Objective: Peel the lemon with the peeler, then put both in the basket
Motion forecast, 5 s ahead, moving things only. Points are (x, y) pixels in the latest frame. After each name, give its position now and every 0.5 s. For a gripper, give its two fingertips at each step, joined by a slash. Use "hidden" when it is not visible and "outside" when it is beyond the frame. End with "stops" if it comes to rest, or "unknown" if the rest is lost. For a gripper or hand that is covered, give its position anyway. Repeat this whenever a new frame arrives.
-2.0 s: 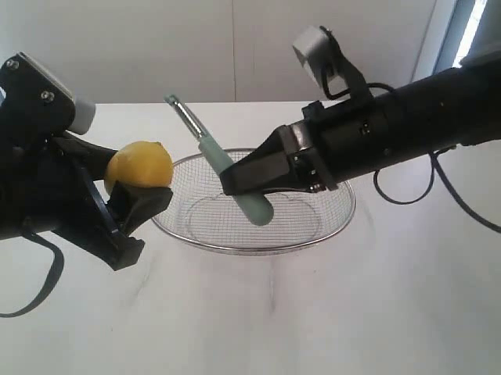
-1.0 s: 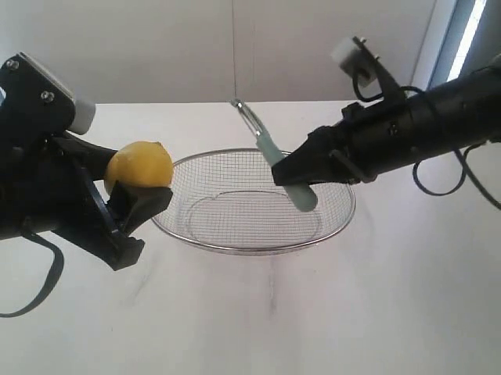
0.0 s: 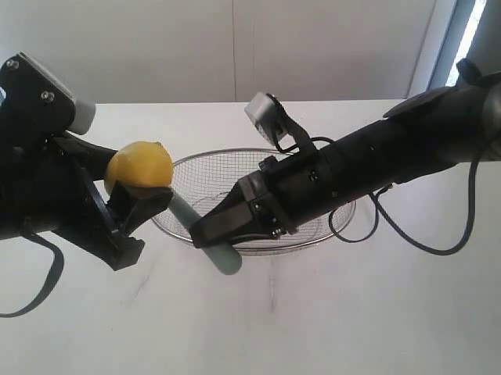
teal peeler: (195, 223) (213, 186) (243, 125) (258, 153) (222, 211) (201, 221) (198, 209) (197, 202) (198, 196) (197, 175) (217, 157)
robot's right gripper: (191, 240)/(201, 242) (207, 209)/(217, 213) (233, 143)/(243, 147) (260, 174)/(271, 174) (219, 228)/(229, 230) (197, 234)/(207, 236) (196, 232)/(207, 235) (195, 220)/(205, 223) (195, 217)/(205, 220) (195, 202)/(205, 204) (200, 179)/(210, 177)

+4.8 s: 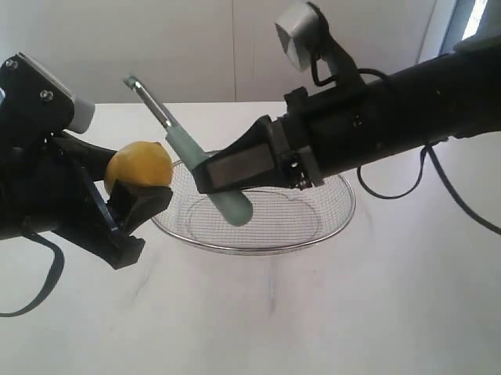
teal peeler: (195, 157) (251, 157) (298, 153) (306, 135) (302, 151) (298, 167) (295, 177) (294, 184) (294, 189) (264, 206) (249, 215)
robot's right gripper: (193, 182)/(204, 183) (252, 196)/(264, 185) (302, 192)/(316, 180) (308, 149)/(325, 141) (297, 162)/(313, 157) (294, 191)/(309, 185) (292, 204)/(307, 199) (291, 208)/(306, 203) (291, 209)/(306, 204) (288, 210)/(309, 203) (310, 144)/(310, 144)

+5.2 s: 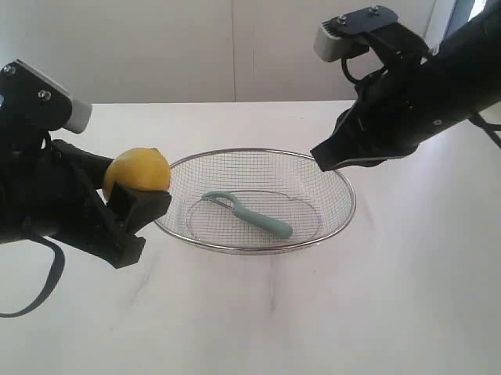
yellow lemon: (137, 177) (133, 191) (151, 181) (170, 171) (190, 172) (198, 192) (200, 198) (205, 203) stops
robot's left gripper: (123, 174)/(169, 201) (118, 189)/(164, 217) (162, 66)/(212, 98) (157, 191)/(197, 201) (174, 181)/(213, 187) (184, 200)/(222, 207) (184, 206)/(222, 213) (187, 199)/(229, 207) (184, 184)/(190, 187) (98, 164)/(101, 166) outside
robot's right gripper: (321, 161)/(322, 161) (321, 166)/(322, 166) (321, 166)/(322, 166) (368, 167)/(369, 167) (369, 166)/(369, 166) (368, 163)/(368, 163) (368, 162)/(368, 162) (368, 162)/(368, 162) (368, 162)/(368, 162) (367, 159)/(367, 159) (363, 158)/(363, 158)

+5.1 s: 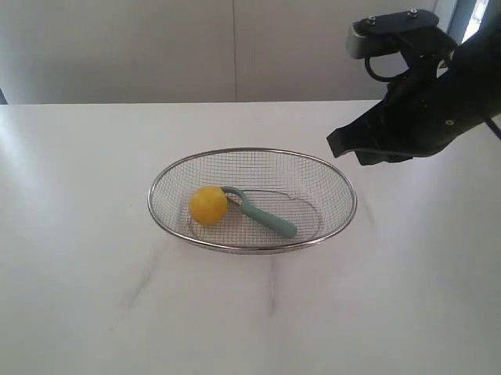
robot's right gripper: (361, 159)/(361, 159) (360, 159)/(360, 159) (359, 158)/(359, 158) (359, 157)/(359, 157) (359, 157)/(359, 157) (359, 157)/(359, 157) (358, 157)/(358, 157) (345, 145)/(345, 145) (345, 145)/(345, 145) (348, 137)/(348, 137) outside

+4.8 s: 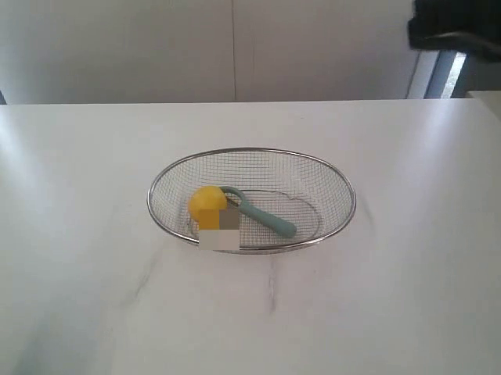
robot's right gripper: (409, 41)/(409, 41) outside outside outside outside outside outside outside outside outside outside

